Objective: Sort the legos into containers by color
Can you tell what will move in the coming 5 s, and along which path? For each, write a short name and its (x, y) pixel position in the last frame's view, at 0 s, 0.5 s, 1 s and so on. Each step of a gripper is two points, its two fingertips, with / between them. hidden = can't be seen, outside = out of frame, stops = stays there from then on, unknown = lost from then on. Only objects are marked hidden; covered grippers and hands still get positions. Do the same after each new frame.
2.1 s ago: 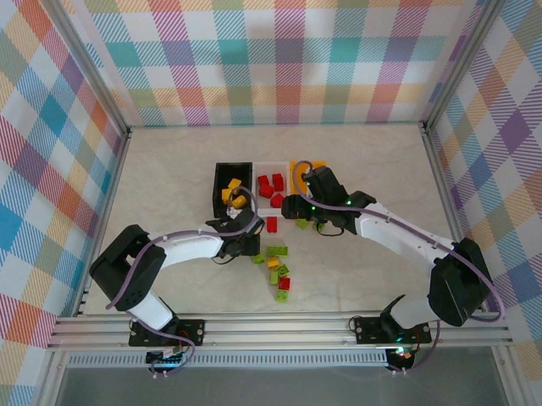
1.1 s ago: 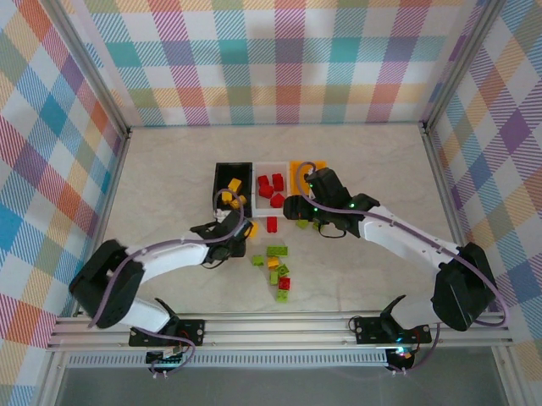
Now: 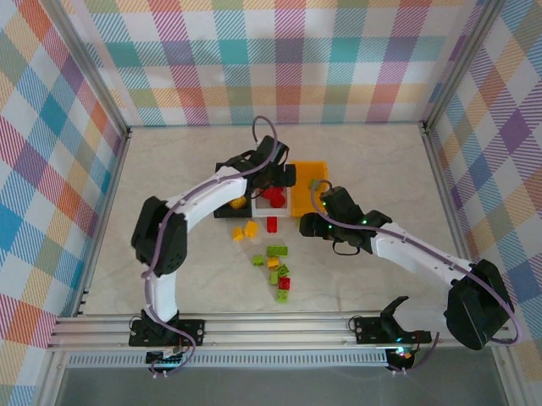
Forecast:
small green lego brick: (274, 277) (274, 277) hidden hidden hidden hidden hidden hidden (302, 180) stops
small green lego brick: (283, 270) hidden hidden hidden (334, 230) (340, 233) (349, 238) (351, 239) (351, 239) (351, 239) hidden
robot's left gripper: (262, 175)/(289, 175) (225, 217)/(256, 215) (194, 238)/(225, 233) (187, 240)/(219, 234) (185, 241)/(217, 235) (184, 242)/(216, 236) (185, 242)/(217, 236) (189, 243)/(221, 237) (193, 243)/(224, 238) stops
robot's right gripper: (305, 225)/(327, 227) (280, 268)/(300, 262) (266, 280)/(280, 272) (256, 286)/(268, 277) (257, 289)/(273, 276) (257, 288)/(267, 279) (268, 237)/(279, 232) (296, 171)/(312, 174) (321, 196)/(343, 203) (343, 232)/(363, 241) (343, 229)/(351, 232)

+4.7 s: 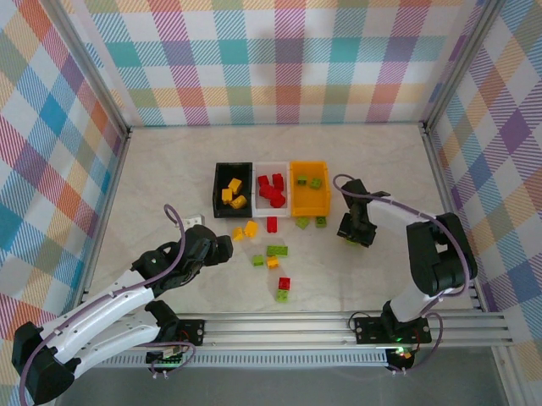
small green lego brick: (351, 239) hidden (307, 189) (303, 186) (303, 186) (303, 186) hidden hidden hidden hidden hidden
robot's left gripper: (193, 247)/(224, 241) (194, 247)/(225, 242) (201, 248)/(232, 246) (219, 249)/(249, 251) (200, 246)/(232, 245) (199, 249)/(230, 249) (199, 249)/(230, 249) (200, 248)/(231, 247) (221, 243)/(251, 244) (255, 257)/(281, 268) (275, 276)/(288, 287)
robot's right gripper: (345, 236)/(358, 241) (330, 205)/(338, 208) (302, 170)/(319, 175) (294, 201)/(314, 203) (274, 292)/(296, 283) (267, 302)/(287, 293) (278, 297)/(287, 293) (295, 268)/(304, 265) (301, 179)/(309, 180) (295, 176)/(316, 179) (304, 179)/(325, 182)

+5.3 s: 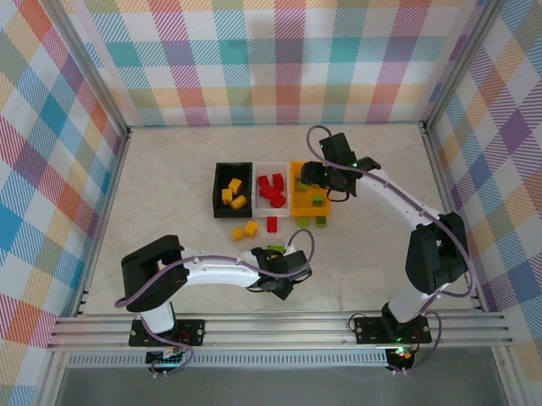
oblong red lego brick: (272, 224) (272, 224) (272, 224) (272, 224) (272, 224) hidden hidden (264, 203) stops
robot's left gripper: (278, 278)/(285, 284) (263, 199)/(272, 201) (268, 174)/(283, 176) (236, 163)/(267, 160) (189, 233)/(218, 224) (186, 241)/(215, 231) (199, 242)/(227, 234) (221, 234)/(240, 230) (223, 229)/(234, 227) (222, 232)/(234, 230) (221, 219)/(228, 218)
robot's right gripper: (306, 176)/(328, 180) (310, 193)/(330, 198) (295, 218)/(315, 220) (267, 229)/(287, 228) (261, 225)/(279, 224) (268, 226)/(276, 226) (265, 181)/(273, 182) (264, 179)/(283, 181) (271, 185)/(289, 186) (272, 185)/(291, 187) (278, 189)/(297, 191)

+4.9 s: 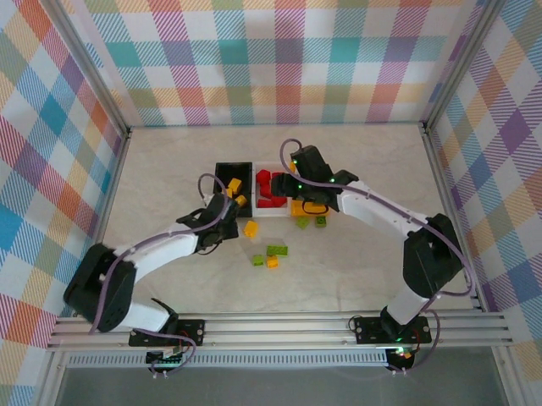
oblong yellow lego brick: (251, 228) (251, 228) (251, 228) hidden hidden hidden hidden (237, 192) stops
robot's left gripper: (222, 226)/(229, 225) (229, 178)/(236, 176) (222, 181)/(242, 178) (242, 226)/(265, 230) (246, 229)/(258, 232) (242, 214)/(251, 215) (226, 183)/(236, 181) (225, 174)/(255, 168) (206, 228)/(236, 222) (197, 237)/(226, 229) (196, 238)/(225, 230)
robot's right gripper: (275, 187)/(295, 189) (286, 203)/(306, 205) (289, 202)/(309, 204) (292, 203)/(312, 206) (297, 200)/(318, 204) (299, 202)/(320, 206) (300, 210)/(320, 214) (302, 217)/(322, 221) (267, 261)/(287, 257) (266, 267)/(285, 262) (266, 265)/(277, 262)

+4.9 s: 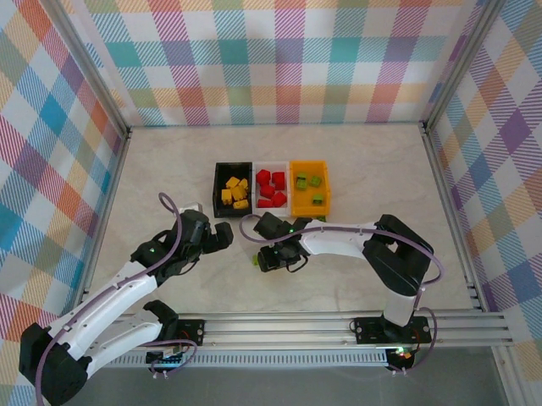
small green lego brick: (257, 260) (257, 260) (257, 260) (257, 260) hidden hidden hidden hidden (301, 193) stops
robot's left gripper: (196, 238)/(225, 230) (193, 237)/(223, 229) (193, 244)/(222, 236) (201, 248)/(229, 241) (239, 251)/(262, 254) (249, 256)/(262, 259) (255, 243)/(264, 244) (299, 178)/(307, 179) (293, 176)/(318, 180) (222, 208)/(253, 207) (191, 225)/(223, 220)
robot's right gripper: (265, 266)/(278, 262) (263, 249)/(272, 246) (233, 186)/(243, 185) (226, 178)/(245, 175) (267, 208)/(286, 205) (283, 218)/(303, 216) (292, 221)/(313, 220) (311, 242)/(332, 244) (300, 249)/(321, 248) (267, 247)/(285, 241) (266, 258)/(281, 252)

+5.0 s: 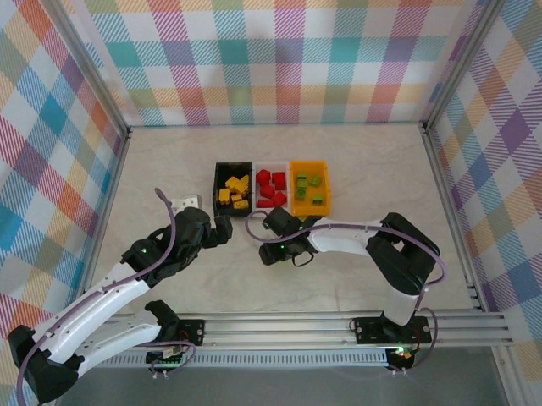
small green lego brick: hidden (321, 222) hidden hidden (321, 222) (321, 222) hidden hidden hidden hidden (300, 173)
robot's left gripper: (191, 225)/(223, 220) (186, 227)/(219, 222) (186, 227)/(219, 222) (194, 232)/(226, 226) (217, 236)/(247, 234) (250, 227)/(279, 231) (232, 234)/(263, 236) (230, 235)/(261, 237) (224, 233)/(255, 234) (213, 234)/(244, 235) (211, 235)/(243, 236)
robot's right gripper: (266, 258)/(281, 252) (273, 256)/(281, 252) (280, 247)/(288, 244) (295, 186)/(303, 186) (294, 176)/(314, 178) (315, 215)/(336, 218) (314, 222)/(330, 224) (319, 225)/(328, 226) (315, 206)/(324, 207) (299, 176)/(318, 180) (300, 217)/(321, 222)

